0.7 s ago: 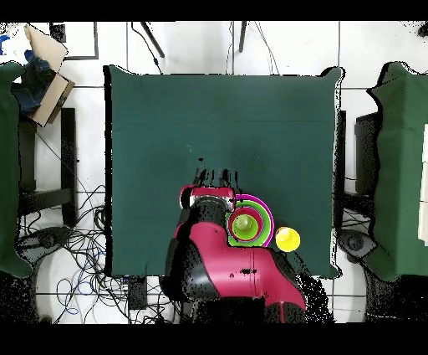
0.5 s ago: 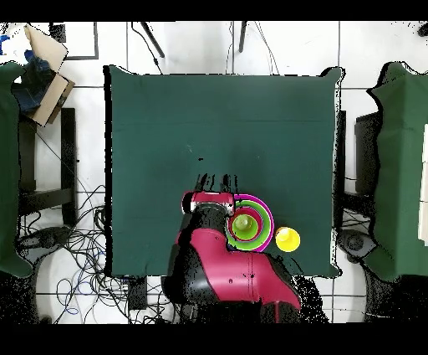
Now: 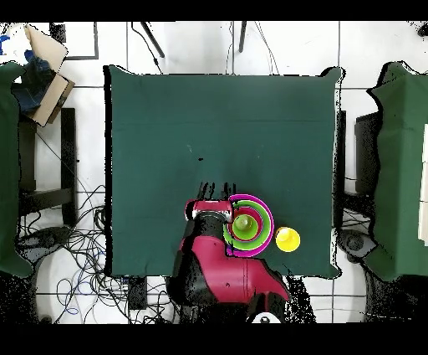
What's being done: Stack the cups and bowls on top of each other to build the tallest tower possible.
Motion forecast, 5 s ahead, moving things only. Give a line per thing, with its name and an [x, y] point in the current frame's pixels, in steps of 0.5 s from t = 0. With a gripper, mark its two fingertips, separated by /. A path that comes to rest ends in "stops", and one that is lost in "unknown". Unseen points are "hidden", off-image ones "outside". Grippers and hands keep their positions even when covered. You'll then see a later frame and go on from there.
gripper: [209, 183]/[224, 183] [222, 204]/[237, 206] [219, 227]/[235, 229] [205, 228]/[221, 231] [193, 229]/[209, 232] [195, 237]/[212, 238] [193, 244]/[208, 243] [197, 231]/[211, 230] [211, 208]/[225, 208] [218, 189]/[232, 189] [218, 194]/[231, 193]

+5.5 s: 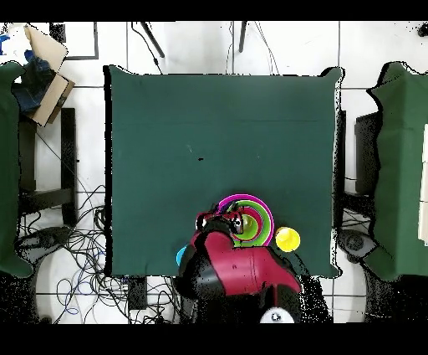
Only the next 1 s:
gripper: [220, 204]/[234, 204] [231, 234]/[246, 236] [217, 255]/[233, 257]

